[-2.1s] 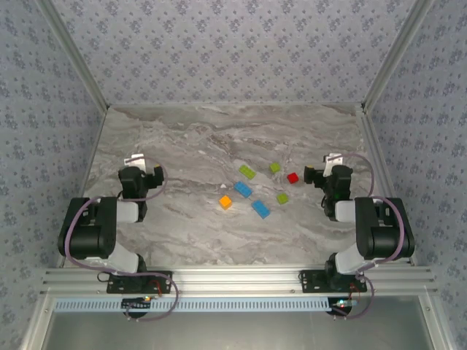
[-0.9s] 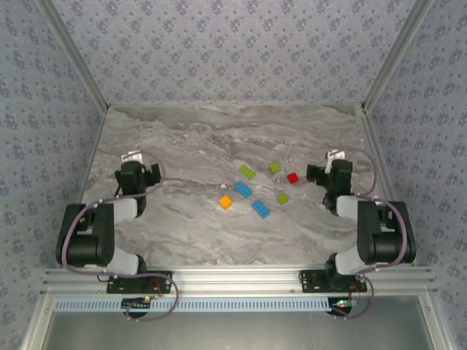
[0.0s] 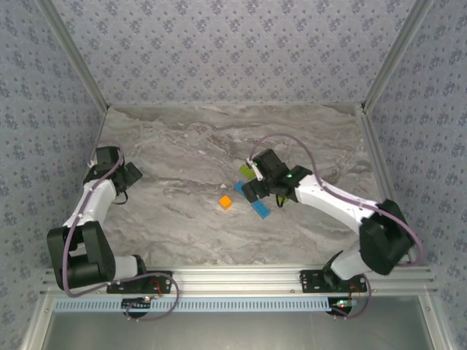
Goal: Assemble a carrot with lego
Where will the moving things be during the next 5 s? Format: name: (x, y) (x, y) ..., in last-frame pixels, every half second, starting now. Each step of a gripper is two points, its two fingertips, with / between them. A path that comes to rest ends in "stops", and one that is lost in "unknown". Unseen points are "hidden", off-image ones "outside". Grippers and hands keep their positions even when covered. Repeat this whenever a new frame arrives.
long blue lego brick: (243, 190) hidden hidden hidden hidden hidden hidden hidden (227, 201) stops
robot's left gripper: (112, 192)/(132, 175) (115, 187)/(133, 170) (115, 184)/(133, 168) (116, 184)/(133, 168) (117, 184)/(134, 168) (119, 188)/(136, 172) stops
robot's right gripper: (249, 190)/(270, 177) (239, 194)/(253, 183) (240, 192)/(248, 185) (240, 192)/(249, 185) (241, 192)/(247, 187) (236, 193)/(242, 188) (227, 194)/(233, 190) (224, 199)/(231, 195) (223, 202)/(229, 198) stops

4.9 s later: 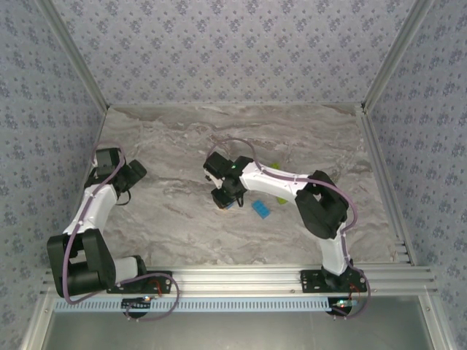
long blue lego brick: (225, 201) (225, 201) (225, 201) (225, 201) (225, 200) (229, 198) (238, 195) (246, 193) stops
robot's right gripper: (222, 203)/(228, 199) (220, 204)/(227, 200) (222, 206)/(228, 201) (222, 207)/(229, 202) (222, 206)/(228, 202) (221, 205)/(227, 200) (233, 204)/(239, 199) (242, 192)/(249, 188) stops

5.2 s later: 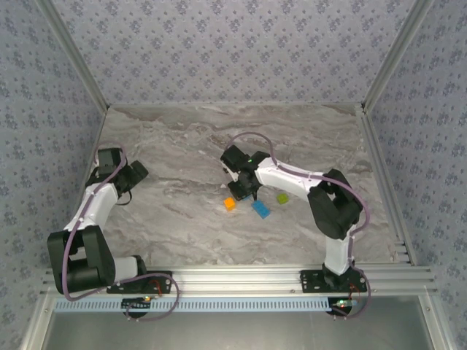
long blue lego brick: (243, 192) (232, 203) (231, 204) (231, 203) (230, 203) (230, 203) (229, 203) (228, 203) (227, 198) (225, 192) (223, 191)
orange lego brick: (229, 203) hidden hidden (229, 205) (228, 205) (227, 206) (226, 206) (226, 206) (225, 201) (224, 196) (223, 196)
robot's right gripper: (239, 194)/(245, 190) (227, 205)/(233, 201) (227, 205)/(233, 201) (227, 204)/(233, 201) (226, 204)/(232, 200) (225, 205)/(232, 201) (224, 206)/(231, 202) (226, 208)/(232, 204) (220, 196)/(225, 191) stops

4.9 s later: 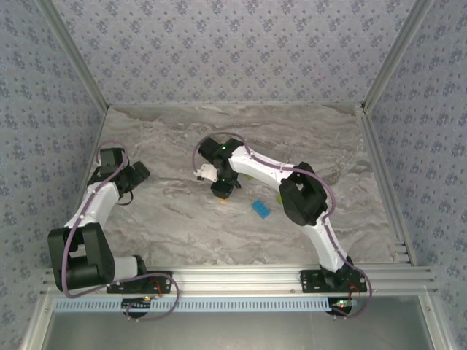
long blue lego brick: (260, 209) (260, 209) (260, 209) (261, 209) (259, 204) (253, 192) hidden (228, 184) (226, 185) stops
robot's right gripper: (222, 195)/(225, 188) (219, 198)/(226, 184) (246, 190)/(260, 177) (254, 209)/(268, 200) (258, 210)/(264, 206) (235, 179)/(240, 173) (227, 184)/(229, 178) (225, 188)/(227, 182) (224, 190)/(226, 184) stops

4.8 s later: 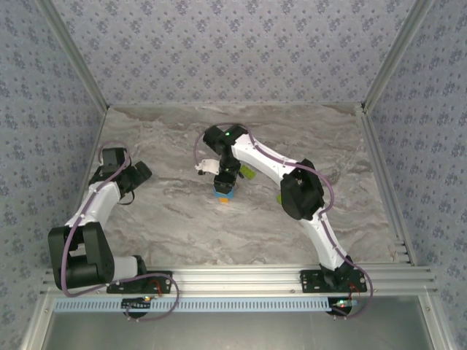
long blue lego brick: (223, 192) (223, 193) (223, 193) (223, 193) (223, 193) (224, 193) (225, 192) (229, 191) (233, 190) stops
robot's right gripper: (223, 192)/(225, 186) (223, 194)/(225, 188) (223, 194)/(225, 188) (223, 195)/(225, 189) (224, 197)/(226, 191) (224, 198)/(226, 192) (224, 198)/(226, 192) (226, 191)/(230, 186) (229, 188)/(236, 184) (227, 188)/(236, 183) (225, 184)/(239, 176)

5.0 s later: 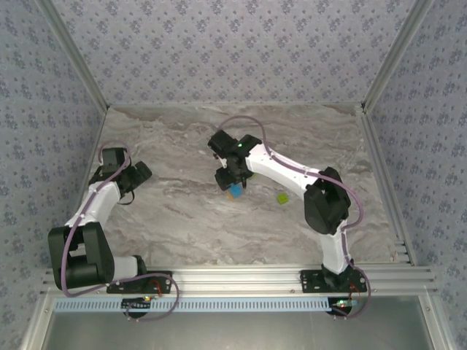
robot's right gripper: (225, 184)/(239, 177) (260, 171)/(275, 166) (272, 171)/(285, 167) (282, 179)/(295, 176) (286, 177)/(299, 175) (288, 177)/(303, 174) (290, 180)/(304, 176) (289, 180)/(303, 177) (291, 181)/(300, 179) (289, 180)/(295, 178) (247, 180)/(253, 176)

